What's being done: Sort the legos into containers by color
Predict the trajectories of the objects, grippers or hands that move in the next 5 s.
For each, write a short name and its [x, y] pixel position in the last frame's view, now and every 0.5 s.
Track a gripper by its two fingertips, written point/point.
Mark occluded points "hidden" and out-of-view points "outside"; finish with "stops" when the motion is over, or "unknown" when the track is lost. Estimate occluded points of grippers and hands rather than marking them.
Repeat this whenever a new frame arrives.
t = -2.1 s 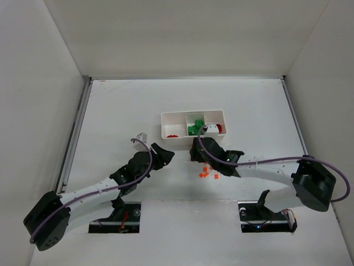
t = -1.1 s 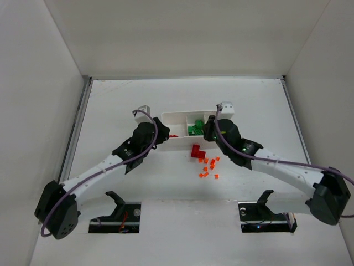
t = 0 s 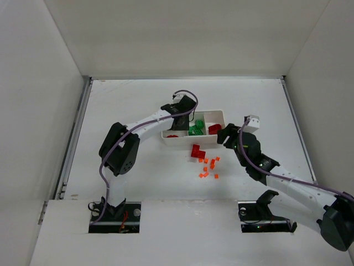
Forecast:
robot's left gripper: [173, 128]/[182, 128] [171, 134]/[182, 134] [172, 136]/[182, 135] [175, 139]/[178, 139] [177, 127]/[179, 126] [169, 134]/[180, 134] [172, 141]/[182, 142] [176, 140]/[178, 140] [176, 125]/[178, 125] [171, 135]/[178, 135] [171, 138]/[178, 138]

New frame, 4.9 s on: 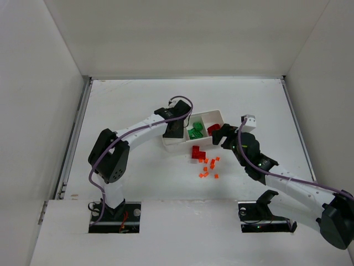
red rectangular lego: hidden hidden hidden hidden hidden hidden [174, 144] [174, 144] [173, 143] [172, 141] [170, 134]
robot's left gripper: [170, 137]/[178, 137] [170, 140]/[178, 141] [170, 140]/[178, 140] [170, 140]/[177, 141] [172, 141]/[174, 141] [176, 145]/[179, 146] [172, 140]/[175, 140] [175, 127]/[178, 127] [175, 144]/[178, 144] [173, 144]/[175, 144] [171, 121]/[177, 122]

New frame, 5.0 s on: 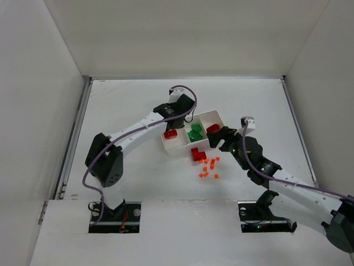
robot's left gripper: [171, 123]/[175, 124] [171, 137]/[180, 137] [171, 139]/[180, 137] [172, 136]/[176, 135] [175, 130]/[177, 130] [174, 126]/[177, 126] [170, 139]/[180, 139] [173, 135]/[175, 135] [174, 131]/[176, 130] [170, 131]/[176, 130] [167, 134]/[181, 133]

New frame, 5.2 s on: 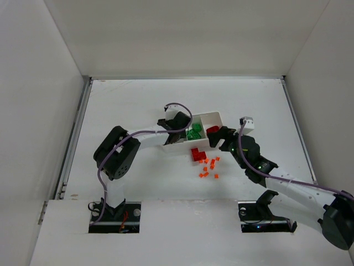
robot's left gripper: [167, 135]/[179, 133] [171, 133]/[173, 132] [173, 127]/[175, 127] [168, 128]/[177, 127] [167, 128]/[178, 126] [166, 129]/[174, 127] [168, 128]/[172, 127] [170, 121]/[175, 119] [192, 119]/[197, 118] [212, 129]/[217, 129] [186, 163]/[191, 163]
robot's right gripper: [208, 133]/[223, 134] [208, 133]/[222, 135] [208, 133]/[222, 135] [207, 134]/[221, 136] [203, 133]/[217, 133] [202, 133]/[216, 132] [202, 134]/[216, 133] [201, 133]/[215, 133] [222, 126]/[230, 128] [232, 127]/[236, 129] [219, 134]/[223, 135]

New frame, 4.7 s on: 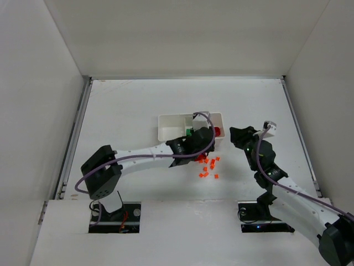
robot's left gripper: [209, 141]/[214, 141] [181, 165]/[186, 165] [181, 165]/[186, 165] [198, 133]/[203, 133] [215, 125]/[219, 124] [209, 122]/[221, 120] [177, 137]/[185, 136] [165, 152]/[172, 151] [163, 154]/[170, 154] [162, 154]/[169, 153] [160, 154]/[168, 153]
robot's right gripper: [231, 127]/[235, 129] [211, 141]/[215, 142] [200, 153]/[206, 153] [214, 145]/[218, 145] [226, 151]/[229, 152] [220, 155]/[224, 156] [197, 156]/[209, 155] [190, 155]/[199, 153] [189, 154]/[198, 153] [189, 156]/[199, 154] [189, 155]/[195, 154]

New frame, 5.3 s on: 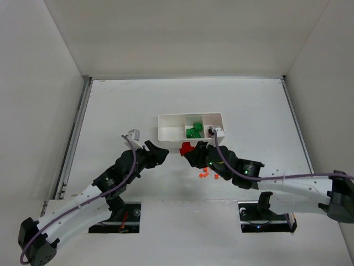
red square lego: [185, 146] [179, 134] [174, 135] [171, 136] [170, 138] [170, 140] [165, 141] [175, 146] [186, 141] [206, 132] hidden
red curved lego: [188, 151] [184, 132] [179, 132] [176, 133] [175, 135] [181, 136] [201, 126] [208, 126] [209, 131] [213, 134] hidden
robot's left gripper: [158, 152]/[167, 150] [161, 142]/[168, 139] [168, 142]/[171, 138] [169, 140]/[171, 135] [169, 138]/[170, 134] [168, 141]/[170, 137] [163, 143]/[167, 139] [170, 149]/[178, 147] [175, 144]/[184, 143] [202, 130]/[214, 130] [207, 128]/[219, 128]
robot's right gripper: [185, 153]/[191, 152] [183, 135]/[185, 137] [179, 133]/[178, 135] [176, 136]/[176, 139] [174, 137]/[174, 140] [179, 141]/[179, 143] [201, 127]/[204, 130] [208, 130]/[214, 131] [209, 125]/[220, 127] [229, 140]/[231, 141] [229, 142]/[238, 147]

